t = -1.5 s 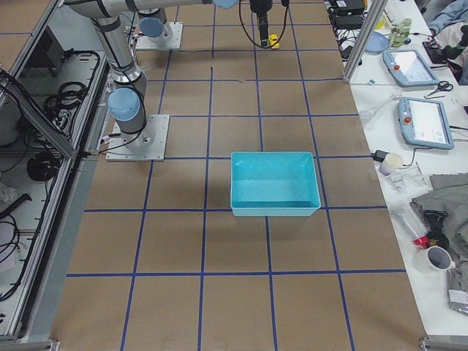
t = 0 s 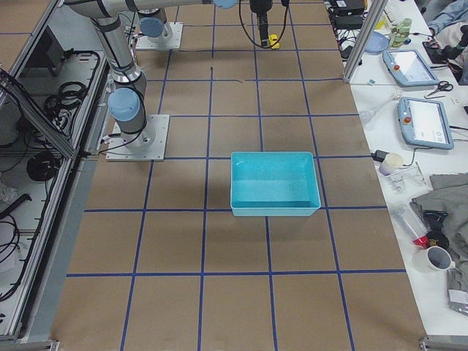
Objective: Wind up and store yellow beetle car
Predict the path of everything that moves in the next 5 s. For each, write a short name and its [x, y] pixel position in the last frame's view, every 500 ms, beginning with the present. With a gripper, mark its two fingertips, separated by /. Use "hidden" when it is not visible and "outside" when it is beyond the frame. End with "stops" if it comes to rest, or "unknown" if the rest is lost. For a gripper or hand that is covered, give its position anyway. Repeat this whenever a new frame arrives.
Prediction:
robot's left gripper: outside outside outside outside outside outside outside outside outside outside/[259, 4] [251, 9]/[267, 12]

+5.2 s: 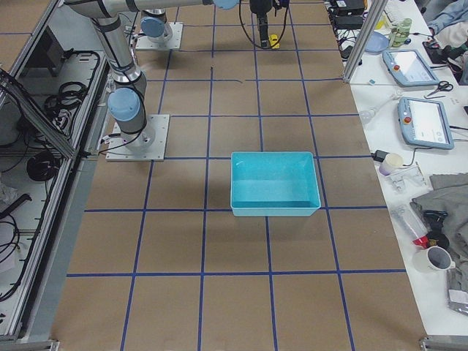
robot's left gripper: [258, 15]/[273, 16] [267, 26]/[282, 26] [267, 34]/[282, 34] [266, 37]/[280, 37] [265, 39]/[279, 38] [269, 40]/[276, 40] [271, 40]/[278, 40] [270, 46]/[277, 46] [267, 49]/[275, 49] [268, 47]/[275, 47] [268, 44]/[275, 44]

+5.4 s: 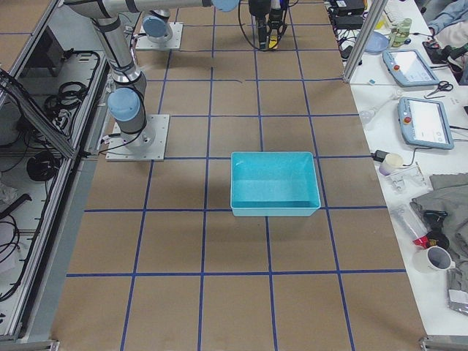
yellow beetle toy car: [273, 42] [272, 40] [272, 38] [272, 38] [272, 40] [271, 48] [269, 70] [267, 100] [266, 132] [265, 148] [265, 151]
robot's left gripper: [268, 42]/[275, 42] [267, 40]/[274, 40] [267, 38]/[274, 38] [266, 36]/[273, 37] [265, 36]/[274, 37] [267, 33]/[277, 33] [267, 20]/[278, 21] outside/[272, 2] outside outside outside

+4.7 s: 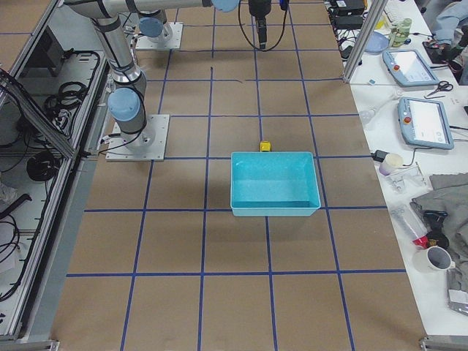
yellow beetle toy car: [265, 151] [265, 151] [265, 151] [265, 151] [265, 151] [265, 151] [265, 151] [266, 150] [270, 139] [273, 134] [274, 156]
robot's right gripper: [261, 34]/[263, 49] [255, 45]/[261, 58] [247, 75]/[258, 86] [243, 97]/[258, 104] [248, 122]/[267, 124] [255, 139]/[275, 140] [255, 146]/[274, 146] [254, 150]/[271, 150] [259, 146]/[269, 146] [269, 127]/[279, 126] [271, 142]/[282, 142]

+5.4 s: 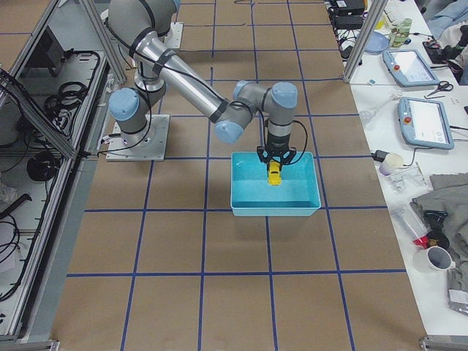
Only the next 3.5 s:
yellow beetle toy car: [274, 173] [271, 184] [268, 187] stops
robot's right gripper: [268, 170]/[279, 171] [263, 185]/[274, 186] [258, 181]/[276, 183] [259, 147]/[282, 152] [255, 98]/[276, 109] [257, 60]/[272, 71] [255, 46]/[263, 58] [255, 38]/[258, 52]

